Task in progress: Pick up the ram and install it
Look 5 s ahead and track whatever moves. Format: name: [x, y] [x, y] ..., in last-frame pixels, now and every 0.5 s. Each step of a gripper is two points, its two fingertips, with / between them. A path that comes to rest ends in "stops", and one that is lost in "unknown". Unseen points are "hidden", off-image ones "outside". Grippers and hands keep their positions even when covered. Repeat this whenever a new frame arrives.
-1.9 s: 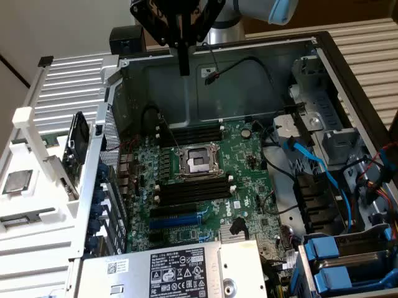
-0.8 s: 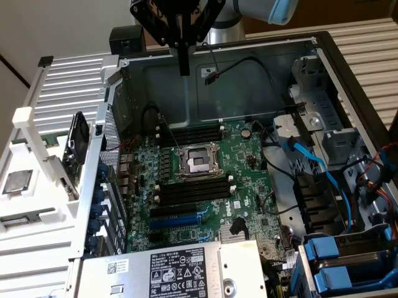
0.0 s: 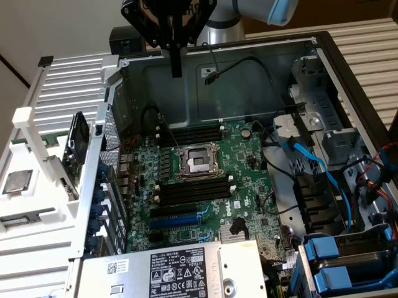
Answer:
black robot gripper: [175, 77]/[180, 77] [154, 83]/[159, 83] [132, 89]/[137, 88] [112, 92]/[117, 92] [95, 95]/[100, 95] [74, 98]/[79, 98] [49, 102]/[54, 101] [22, 106]/[27, 105] [7, 108]/[10, 108] [0, 109]/[2, 109] outside

